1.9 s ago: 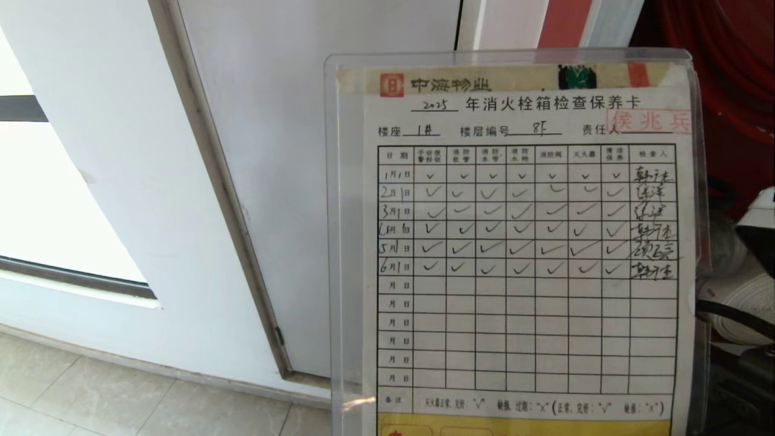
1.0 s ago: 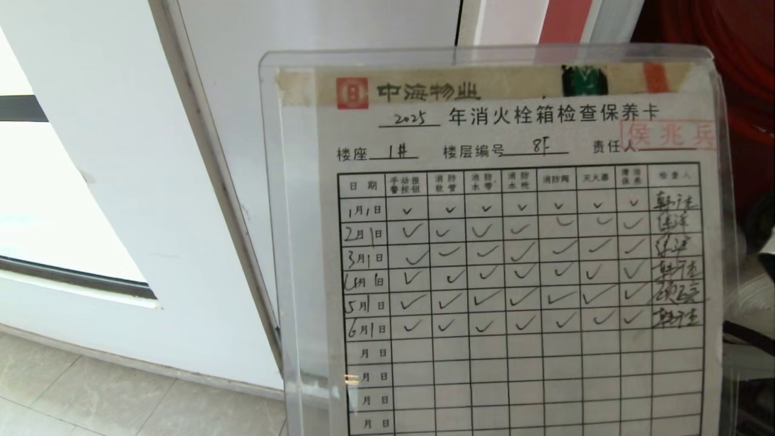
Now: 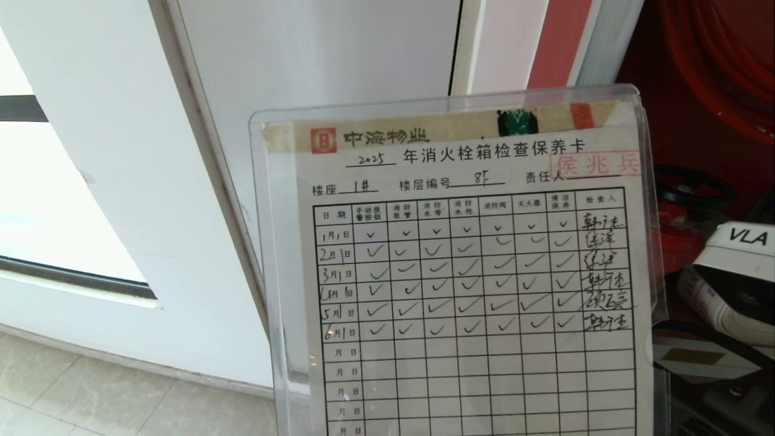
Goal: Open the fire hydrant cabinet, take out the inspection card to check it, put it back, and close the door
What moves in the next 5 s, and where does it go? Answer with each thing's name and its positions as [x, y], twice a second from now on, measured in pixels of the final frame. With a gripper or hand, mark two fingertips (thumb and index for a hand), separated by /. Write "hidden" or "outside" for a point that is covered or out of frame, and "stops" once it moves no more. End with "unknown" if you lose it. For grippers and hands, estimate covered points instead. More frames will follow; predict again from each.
inspection card in plastic sleeve: [463, 317] [484, 281] [575, 197] [663, 120] [714, 148] [724, 127] [739, 104] [726, 139] [721, 178] [717, 177] [709, 170]
robot's right gripper: outside [533, 435]/[531, 431] [578, 292]/[576, 290] [652, 234]/[651, 233] [709, 240]/[711, 238] outside outside outside outside outside outside

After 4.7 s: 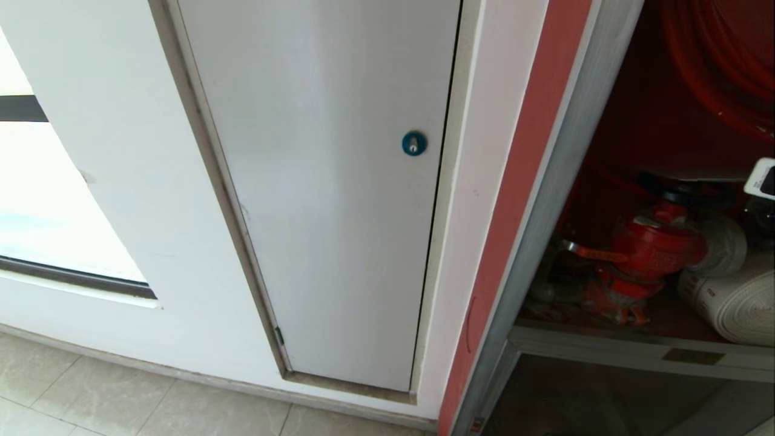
inspection card in plastic sleeve: [717, 174] [703, 166] [698, 165] [703, 174] [703, 182] [704, 187] stops

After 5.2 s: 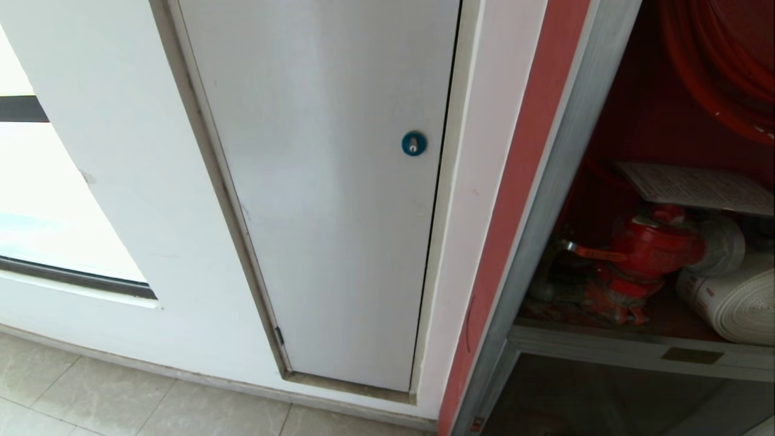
inspection card in plastic sleeve: [705, 188] [705, 188] [705, 188] [705, 188] [705, 188] [705, 188] [705, 188] [705, 188] [699, 185] [675, 174] [636, 153]

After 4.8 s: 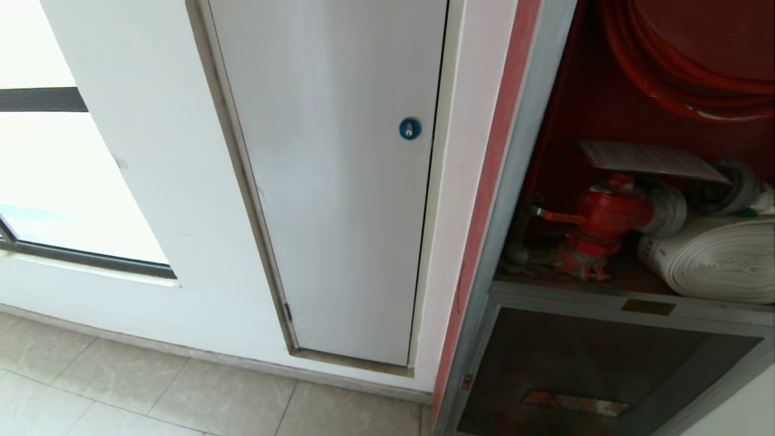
inspection card in plastic sleeve: [649, 160] [618, 142] [588, 127] [573, 119] [566, 115] stops
frosted glass cabinet door: hidden hidden [766, 236] [760, 216] [757, 206] stops
passerby's hand: outside outside outside outside outside outside [29, 205]/[35, 214] [65, 260]/[70, 268] [102, 328]/[111, 337] outside outside

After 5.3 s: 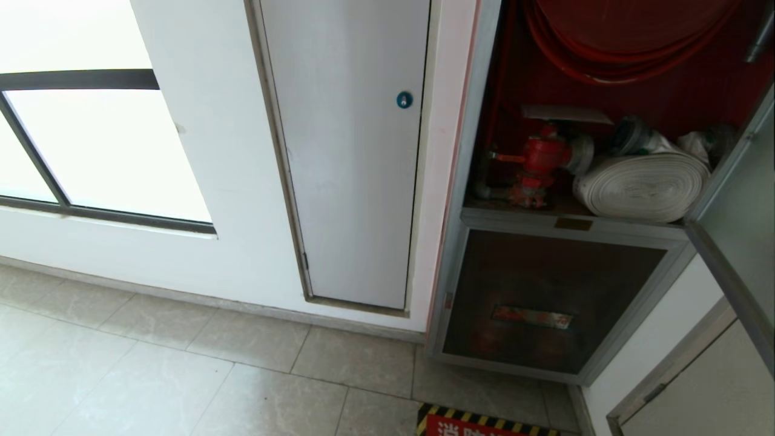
frosted glass cabinet door: [757, 206] [757, 206] [757, 206] [757, 206] [757, 210] [757, 214] [757, 219] [757, 223] [756, 223] [752, 219] [734, 188]

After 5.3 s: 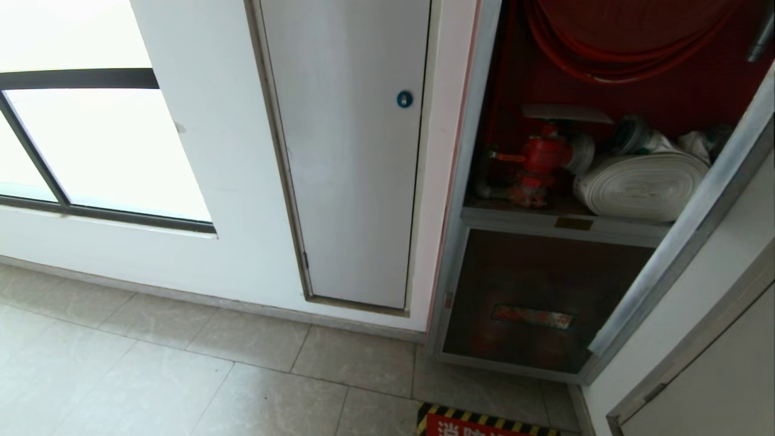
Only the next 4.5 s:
frosted glass cabinet door: [721, 163] [688, 143] [661, 124] [643, 110] [634, 102] stops
robot's right gripper: outside [701, 126]/[703, 127] [625, 113]/[626, 113] [579, 107]/[580, 107] [558, 113]/[559, 113] [552, 125]/[553, 126] [584, 145]/[585, 145] [711, 168]/[713, 169] outside outside

